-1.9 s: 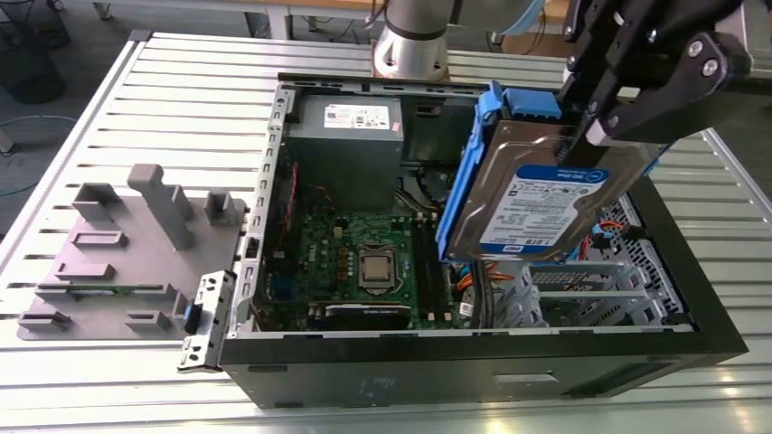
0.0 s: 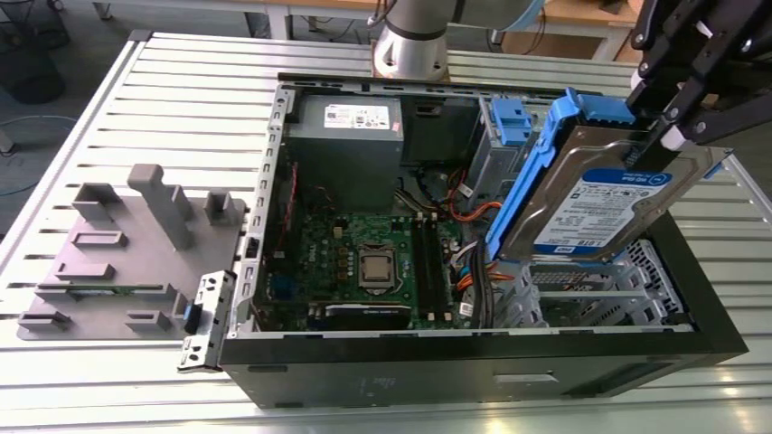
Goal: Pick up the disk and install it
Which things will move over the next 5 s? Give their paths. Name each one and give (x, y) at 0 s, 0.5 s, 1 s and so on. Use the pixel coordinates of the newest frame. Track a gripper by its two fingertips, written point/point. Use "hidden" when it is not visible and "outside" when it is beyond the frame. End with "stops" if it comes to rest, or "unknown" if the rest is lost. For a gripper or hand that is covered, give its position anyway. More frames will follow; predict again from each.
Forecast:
hard disk in blue caddy: (596, 187) (596, 187) (601, 187) (610, 188) (616, 189) (622, 190) (628, 191) (630, 195) (626, 201) (630, 206) (635, 210)
black robot gripper: (642, 168)/(627, 145) (642, 168)/(627, 145) (648, 168)/(633, 145) (657, 169)/(643, 146) (665, 170)/(650, 147) (672, 171)/(657, 148) (680, 172)/(664, 149) (681, 176)/(666, 153) (674, 184)/(660, 161) (678, 189)/(663, 166) (682, 195)/(668, 172)

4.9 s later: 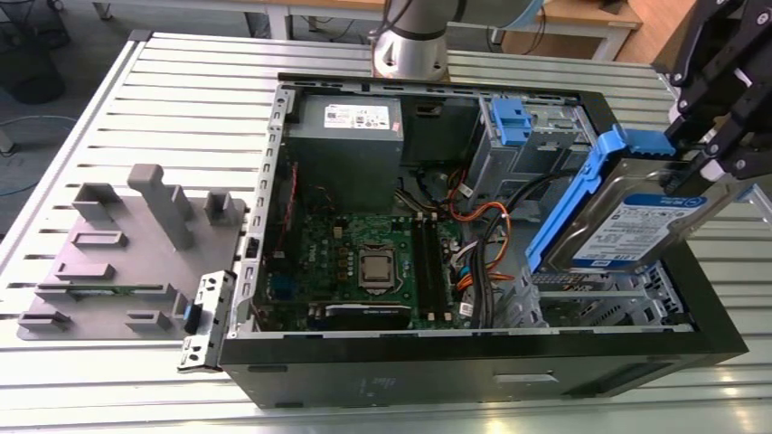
hard disk in blue caddy: (636, 209) (634, 216) (630, 221) (632, 222) (635, 223) (634, 224) (632, 225) (630, 227) (628, 231) (623, 234) (620, 238)
black robot gripper: (683, 193)/(668, 170) (680, 201)/(665, 179) (676, 208)/(662, 185) (678, 210)/(663, 187) (680, 211)/(666, 188) (680, 212)/(665, 189) (678, 213)/(663, 191) (674, 216)/(660, 195) (670, 221)/(656, 200) (664, 226)/(651, 204) (660, 230)/(647, 209)

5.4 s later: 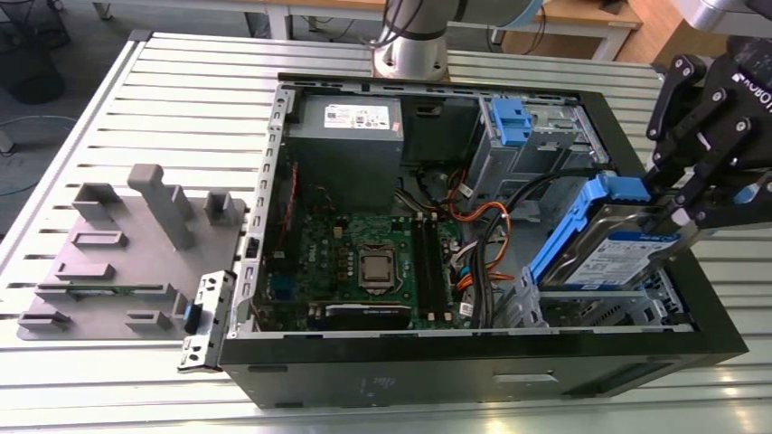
hard disk in blue caddy: (618, 240) (614, 244) (609, 248) (604, 253) (599, 258) (594, 263) (589, 268) (585, 272) (581, 277) (577, 281) (577, 282)
black robot gripper: (656, 233)/(644, 212) (650, 237)/(638, 217) (644, 242)/(632, 223) (637, 248)/(626, 229) (630, 254)/(620, 235) (623, 260)/(613, 240) (616, 265)/(607, 246) (611, 270)/(602, 252) (606, 276)/(597, 257) (601, 281)/(592, 263) (600, 282)/(591, 264)

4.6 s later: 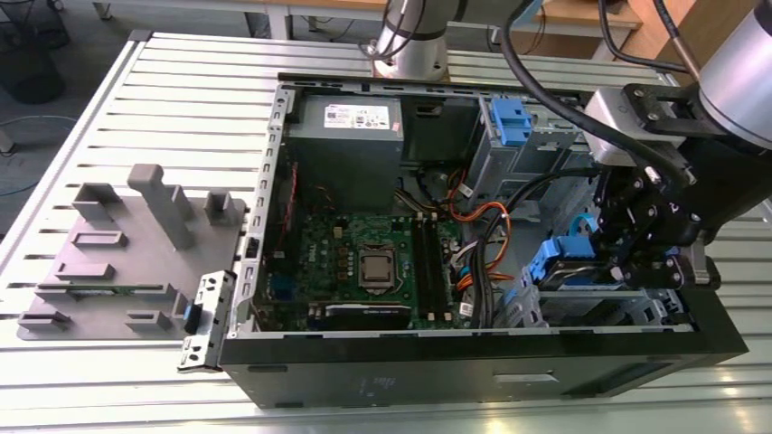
hard disk in blue caddy: (577, 282) (577, 282) (572, 289) (564, 300) stops
black robot gripper: (600, 282)/(591, 264) (600, 282)/(591, 264) (600, 283)/(588, 259) (601, 286)/(584, 250) (599, 288)/(583, 252) (598, 289)/(583, 253) (599, 289)/(583, 253) stops

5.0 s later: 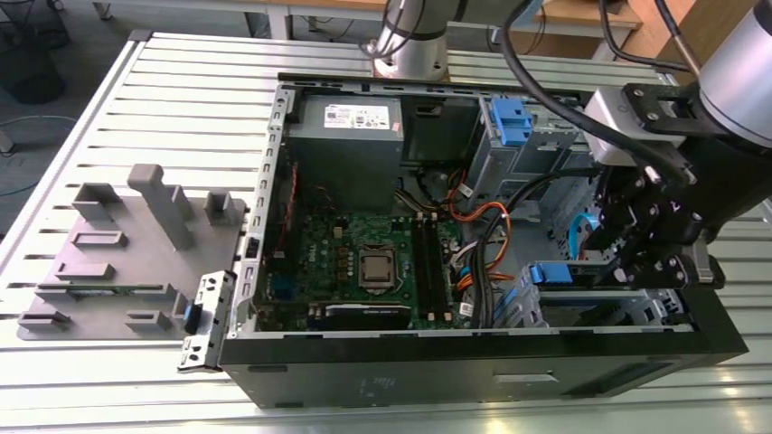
black robot gripper: (604, 285)/(587, 248) (607, 280)/(590, 244) (610, 276)/(593, 240) (613, 272)/(595, 236) (611, 266)/(593, 230) stops

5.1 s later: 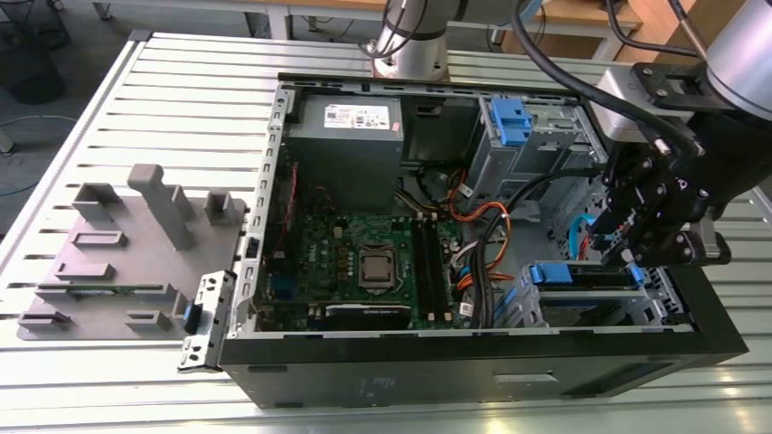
black robot gripper: (609, 265)/(592, 229) (608, 265)/(592, 229) (607, 265)/(591, 230) (604, 260)/(594, 238) (601, 254)/(597, 247) (601, 254)/(597, 247) (600, 255)/(597, 248) (600, 256)/(596, 249) (599, 259)/(595, 252) stops

